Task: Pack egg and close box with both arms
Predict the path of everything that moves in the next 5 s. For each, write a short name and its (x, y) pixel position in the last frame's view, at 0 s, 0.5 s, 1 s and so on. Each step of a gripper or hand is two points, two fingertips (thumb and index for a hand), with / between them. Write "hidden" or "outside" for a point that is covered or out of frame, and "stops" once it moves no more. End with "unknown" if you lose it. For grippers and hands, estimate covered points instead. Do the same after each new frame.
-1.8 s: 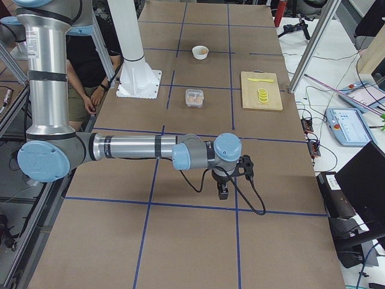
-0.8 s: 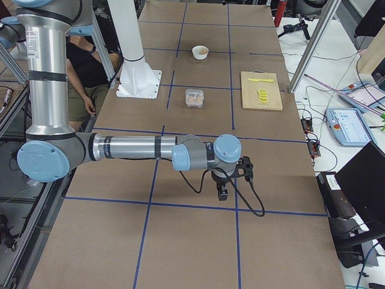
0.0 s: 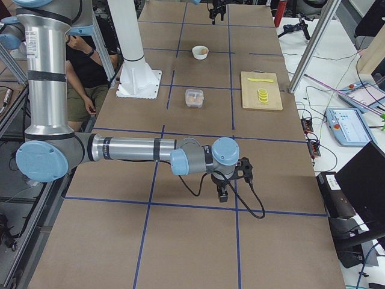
brown egg: (203, 52) (203, 52) (203, 52) (203, 52) (203, 52) (203, 52) (203, 52) (203, 52) (204, 50) (207, 47) (211, 43)
hand on the right: (69, 42)/(68, 37) (82, 81)/(81, 82) (88, 97)/(88, 102) (90, 100)/(91, 105) stops
robot's left gripper: (220, 21)/(213, 25) (216, 30)/(207, 35) (212, 37)/(202, 43) (208, 42)/(198, 48) (204, 46)/(195, 51) (204, 48)/(195, 53) (204, 48)/(196, 53) (204, 49)/(196, 54) (204, 50)/(197, 55) (204, 51)/(199, 53) (210, 42)/(205, 45)

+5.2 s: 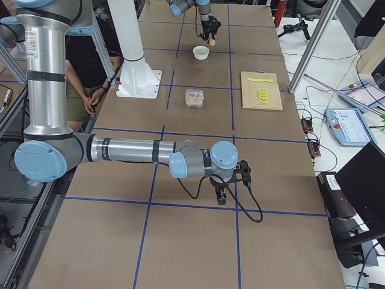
brown egg: (212, 42) (207, 58) (201, 73) (198, 83) (196, 88) (194, 91) (192, 94) (192, 95) (192, 95) (192, 95) hidden
robot's left gripper: (212, 40)/(207, 43) (205, 57)/(200, 60) (201, 74)/(196, 76) (198, 83)/(193, 85) (197, 88)/(191, 90) (195, 89)/(189, 91) (197, 86)/(186, 91) (202, 78)/(191, 83) (218, 59)/(209, 66) (228, 39)/(221, 46) (234, 29)/(226, 35)
robot's right gripper: (216, 179)/(219, 199) (216, 178)/(219, 198) (216, 178)/(219, 198) (216, 177)/(220, 198) (216, 177)/(220, 198) (216, 177)/(220, 198) (216, 177)/(220, 198) (217, 173)/(221, 193) (218, 152)/(219, 170) (208, 125)/(206, 140) (196, 104)/(194, 118)

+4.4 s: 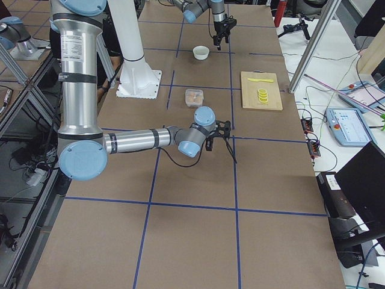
robot's left gripper: (226, 44)/(218, 51) (233, 31)/(225, 37) (236, 26)/(227, 33) (237, 23)/(229, 29) (237, 6)/(229, 12) outside/(226, 2) outside/(220, 2) outside/(219, 1) stops
robot's right gripper: (212, 133)/(211, 149) (198, 109)/(196, 124) (197, 89)/(195, 103) (200, 85)/(198, 100) (211, 113)/(210, 128) (225, 151)/(228, 169) (230, 171)/(236, 191) (224, 176)/(229, 197) (221, 177)/(224, 198) stops

